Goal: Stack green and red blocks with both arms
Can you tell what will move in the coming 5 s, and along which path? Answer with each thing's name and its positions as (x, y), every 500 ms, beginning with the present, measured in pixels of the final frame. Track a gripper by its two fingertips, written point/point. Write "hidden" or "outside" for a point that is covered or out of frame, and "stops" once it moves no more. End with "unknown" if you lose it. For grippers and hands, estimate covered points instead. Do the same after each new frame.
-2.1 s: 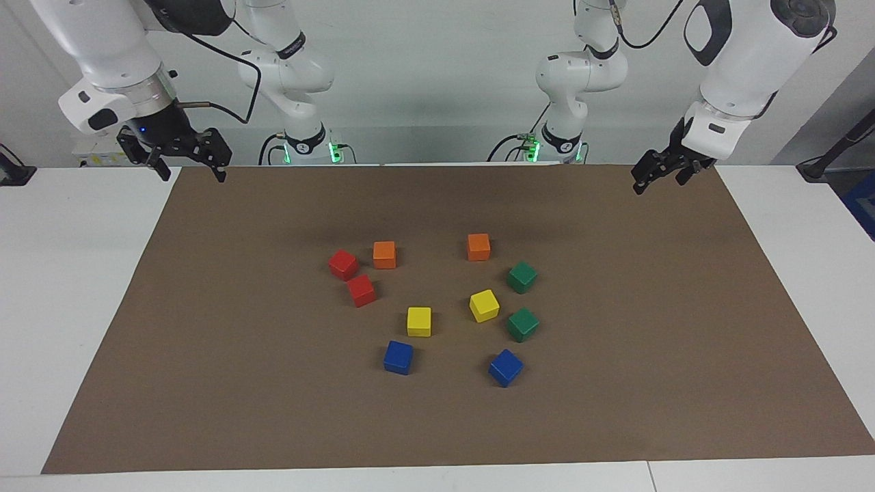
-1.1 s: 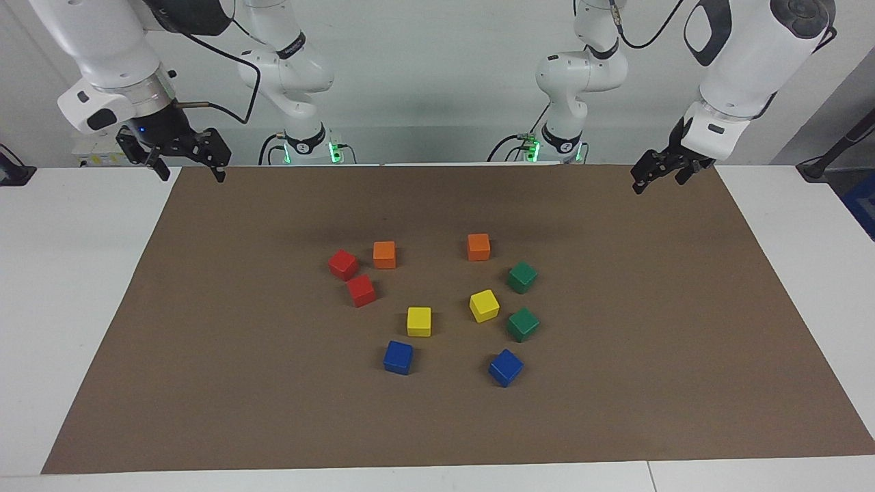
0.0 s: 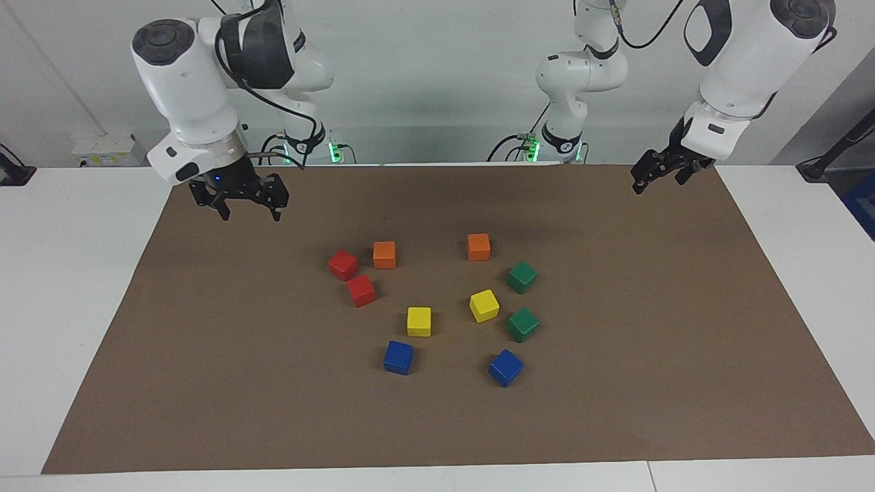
robot's left gripper: (640, 190)/(679, 181) (639, 190)/(678, 181) (639, 190)/(678, 181) (638, 190)/(677, 181) (630, 183)/(669, 174) (636, 184)/(675, 173) (589, 233)/(623, 218) (544, 280)/(575, 262) (524, 293)/(555, 275) (523, 297)/(551, 276) (518, 295)/(545, 275)
robot's right gripper: (225, 215)/(273, 217) (262, 223)/(306, 226) (275, 228)/(317, 231) (293, 232)/(333, 235) (306, 242)/(345, 244) (312, 242)/(351, 244) (317, 251)/(354, 253) (321, 258)/(357, 259) (321, 261)/(357, 263) (310, 263)/(346, 266) (305, 263)/(340, 269)

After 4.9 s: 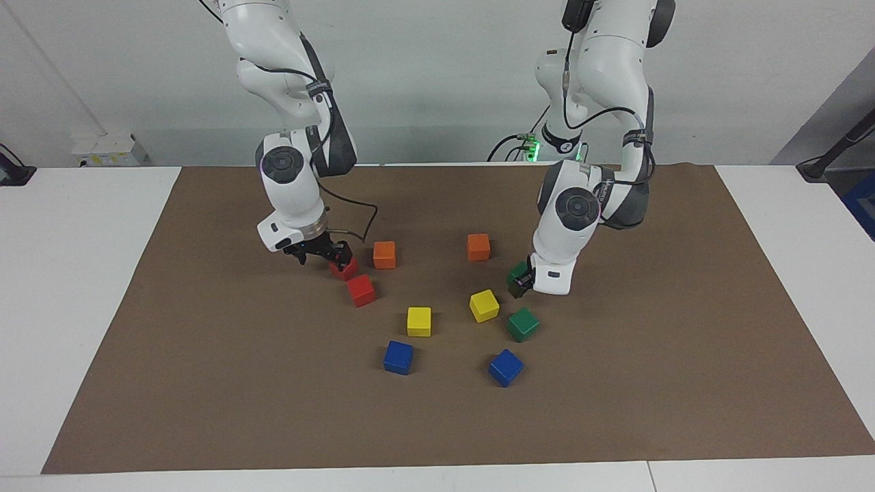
green block: (522, 276) (522, 276) (522, 276) (523, 275) (543, 273) (616, 270) (656, 281) (659, 297) stops
robot's left gripper: (520, 296)/(547, 275) (516, 295)/(543, 275) (518, 294)/(540, 277) (517, 290)/(532, 278) (539, 287)/(555, 276) (612, 280)/(633, 276) (649, 291)/(670, 289) (653, 309)/(674, 306) (654, 311)/(676, 309) (652, 313)/(675, 311) (650, 311)/(687, 307)
robot's right gripper: (305, 263)/(340, 269) (308, 263)/(343, 271) (308, 264)/(342, 274) (318, 260)/(351, 272) (319, 259)/(352, 272) (320, 259)/(352, 272) (319, 258)/(351, 272) (321, 257)/(353, 270) (322, 257)/(353, 270) (322, 259)/(354, 272) (329, 265)/(351, 274)

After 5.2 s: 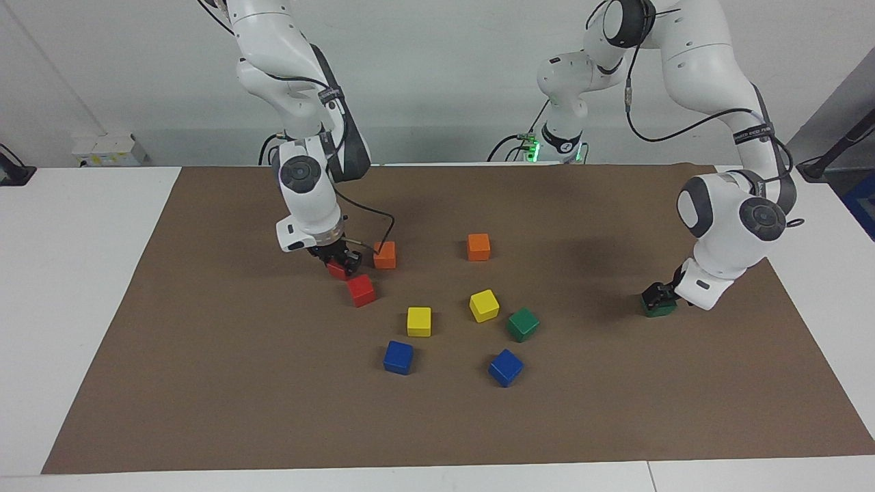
red block: (340, 265) (335, 261) (294, 266) (253, 277) (252, 293) stops
green block: (522, 324) (522, 324) (522, 324) (522, 324) (522, 324) (522, 324) (522, 324) (522, 324) (522, 324) (529, 322) (588, 307)
robot's left gripper: (652, 308)/(689, 303) (612, 310)/(643, 294) (550, 311)/(579, 291) (518, 334)/(548, 313) (516, 338)/(546, 317) (515, 340)/(545, 319) (511, 341)/(541, 321) (509, 342)/(538, 322) (511, 341)/(534, 324) (517, 336)/(533, 324) (582, 312)/(600, 301)
robot's right gripper: (331, 266)/(349, 274) (327, 263)/(346, 270) (282, 269)/(305, 271) (239, 279)/(262, 279) (240, 298)/(263, 296) (244, 300)/(266, 297) (240, 300)/(273, 295) (230, 296)/(269, 290) (233, 273)/(279, 268) (312, 260)/(355, 256) (327, 273)/(367, 268)

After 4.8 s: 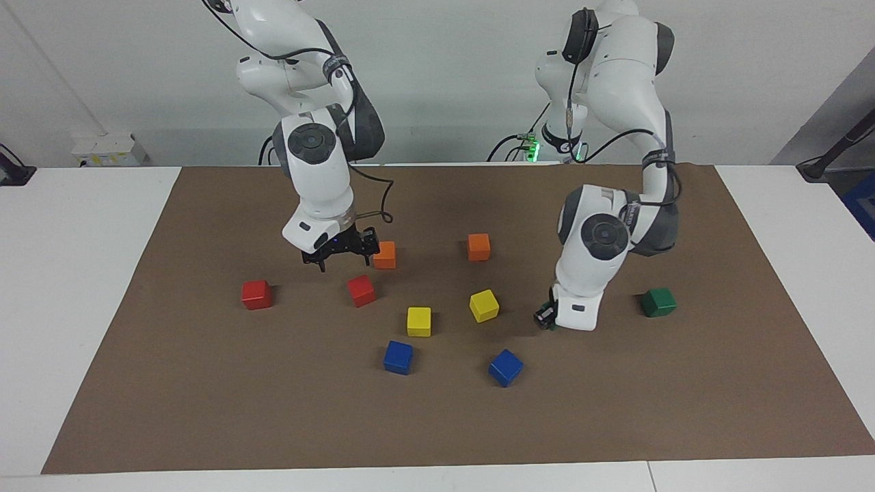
red block: (361, 290) (361, 290) (361, 290) (361, 290) (361, 290) (361, 290) (357, 290) (335, 290) (271, 291) (234, 289) (245, 285)
green block: (554, 314) (648, 295) (696, 291) (685, 292) (677, 294) stops
robot's left gripper: (549, 326)/(566, 313) (634, 303)/(654, 295) (683, 298)/(705, 294) (666, 298)/(688, 296) (661, 302)/(682, 300) stops
robot's right gripper: (324, 269)/(365, 264) (335, 278)/(375, 272) (338, 286)/(376, 277) (339, 289)/(376, 278) (339, 290)/(376, 280) (340, 294)/(376, 283) (345, 297)/(372, 289) (335, 295)/(357, 290) (262, 293)/(287, 289) (226, 293)/(251, 288) (238, 287)/(262, 282)

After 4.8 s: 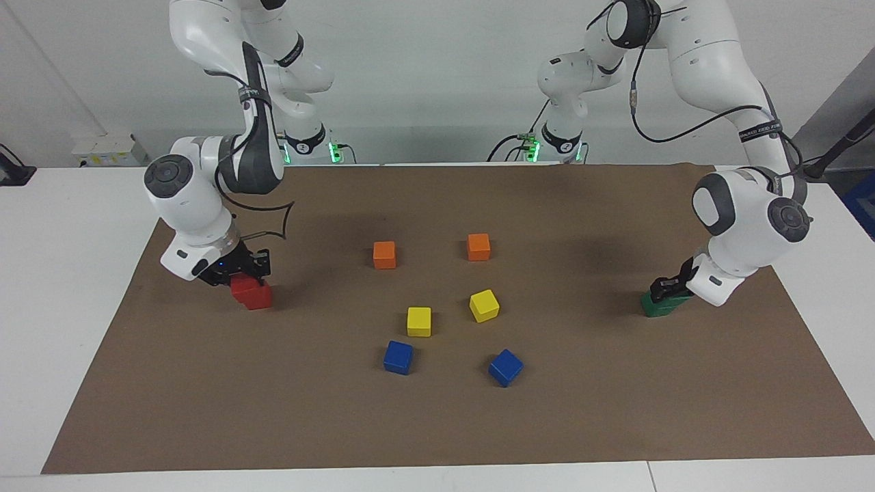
robot's left gripper: (656, 300)/(677, 298) (657, 301)/(677, 299) (657, 302)/(678, 300) (649, 300)/(684, 296) (654, 296)/(690, 292) (670, 263)/(708, 260) (676, 221)/(717, 217) (670, 215)/(712, 211) (661, 204)/(704, 201) stops

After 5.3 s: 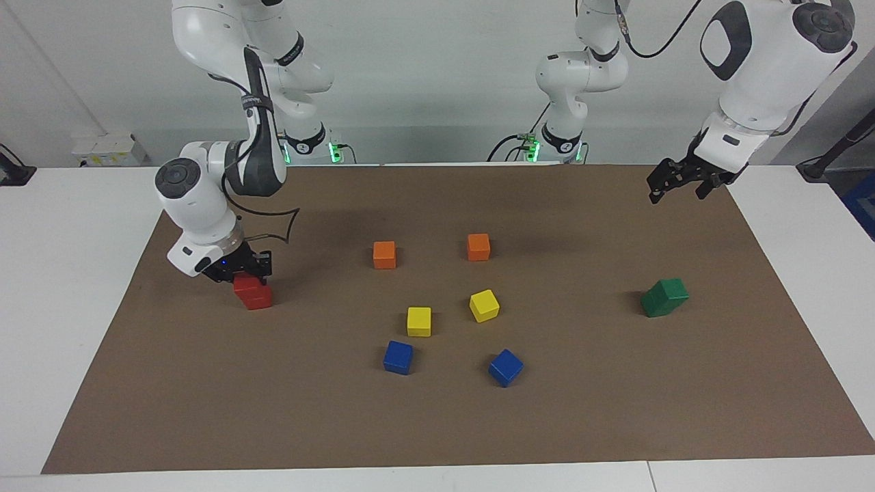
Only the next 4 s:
robot's right gripper: (239, 286)/(262, 283) (235, 286)/(266, 282) (229, 285)/(269, 280) (214, 288)/(257, 285) (193, 231)/(244, 230) (185, 191)/(235, 189) (178, 185)/(229, 183) stops

